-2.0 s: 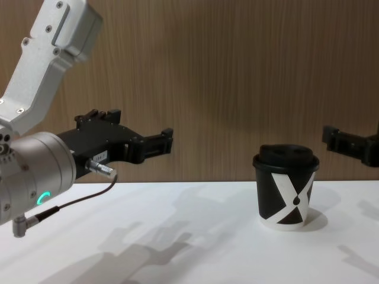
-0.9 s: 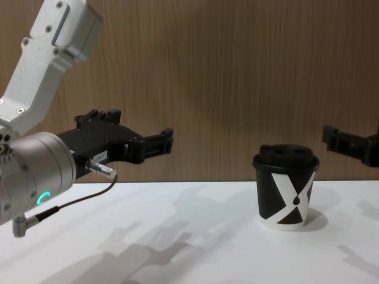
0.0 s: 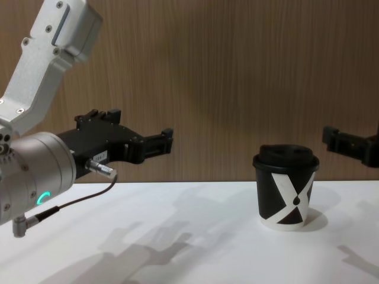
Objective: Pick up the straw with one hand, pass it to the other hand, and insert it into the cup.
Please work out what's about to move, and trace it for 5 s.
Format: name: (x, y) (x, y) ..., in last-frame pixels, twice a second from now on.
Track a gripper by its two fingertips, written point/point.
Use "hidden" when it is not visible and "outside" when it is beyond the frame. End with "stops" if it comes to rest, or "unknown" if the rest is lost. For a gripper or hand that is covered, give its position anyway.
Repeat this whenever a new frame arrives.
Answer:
right gripper: (327, 134)/(378, 120) (343, 151)/(378, 136) outside outside outside outside outside (378, 267)/(378, 254) outside outside outside

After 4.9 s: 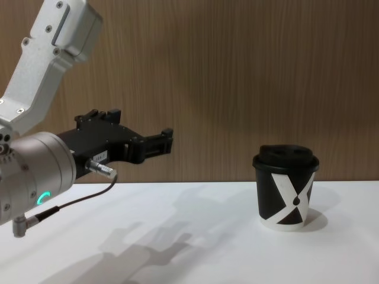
white straw: hidden (372, 244) (373, 202) (374, 137) (366, 98) (346, 75) (319, 55) (309, 49) (305, 46) stops
left gripper: (168, 134)/(115, 115) (168, 134)/(115, 115) (168, 134)/(115, 115) (168, 134)/(115, 115) (168, 134)/(115, 115) (168, 134)/(115, 115) (168, 134)/(115, 115) (169, 133)/(116, 114) (179, 126)/(128, 111) (193, 100)/(149, 98) (210, 60)/(169, 81)
right gripper: outside outside outside outside outside outside (371, 79)/(374, 72) (361, 72)/(364, 64) (357, 69)/(361, 61) stops

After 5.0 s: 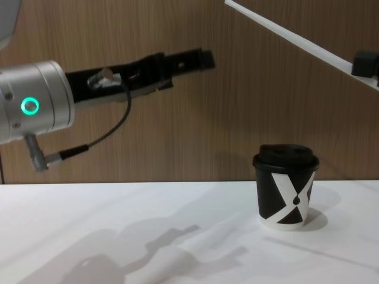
left gripper: (210, 60)/(169, 81) (242, 5)/(209, 50) (247, 3)/(225, 44) (253, 1)/(240, 38) (257, 0)/(251, 36) (259, 0)/(251, 39) (262, 0)/(253, 37) (263, 0)/(256, 26) (260, 6)/(255, 18) (259, 9)/(255, 17) (259, 9)/(255, 15)
right gripper: (356, 68)/(359, 60) (356, 67)/(359, 60) (356, 67)/(359, 60) (356, 67)/(359, 60) (356, 67)/(359, 60) (356, 67)/(359, 60) (356, 67)/(359, 60) (356, 67)/(359, 60) (356, 67)/(359, 60) (351, 69)/(359, 57) (344, 72)/(358, 52)

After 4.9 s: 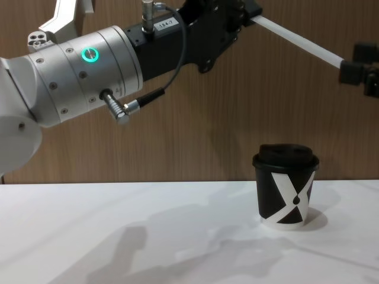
white straw: (304, 44) (305, 47) (306, 51) (307, 54) (294, 57) (282, 58) (278, 60) (281, 64) (284, 66) (287, 69) (291, 74)
left gripper: (259, 9)/(255, 17) (262, 6)/(258, 11) (266, 3)/(261, 6) (269, 0)/(265, 0) (277, 0)/(271, 0) (277, 0)/(271, 0) (276, 2)/(270, 3) (278, 5)/(272, 6) (281, 7)/(275, 9) (284, 11)/(278, 13) (289, 18)/(283, 19)
right gripper: (344, 72)/(358, 53) (342, 75)/(360, 50) (341, 78)/(362, 48) (339, 81)/(364, 46) stops

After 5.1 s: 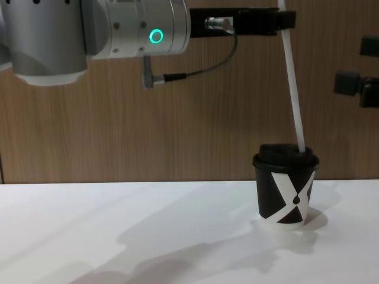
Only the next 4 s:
white straw: (291, 75) (292, 82) (293, 88) (307, 132) (310, 143) stops
left gripper: (290, 20)/(284, 21) (292, 28)/(285, 28) (294, 34)/(288, 34) (307, 37)/(277, 35) (314, 40)/(253, 34) (289, 41)/(230, 36) (259, 41)/(209, 37) (248, 35)/(197, 33) (246, 30)/(195, 30)
right gripper: (339, 81)/(364, 46) (339, 81)/(364, 46) (339, 81)/(364, 46) (339, 81)/(364, 46) (338, 79)/(364, 45) (341, 39)/(370, 22) (345, 0)/(376, 0) outside outside

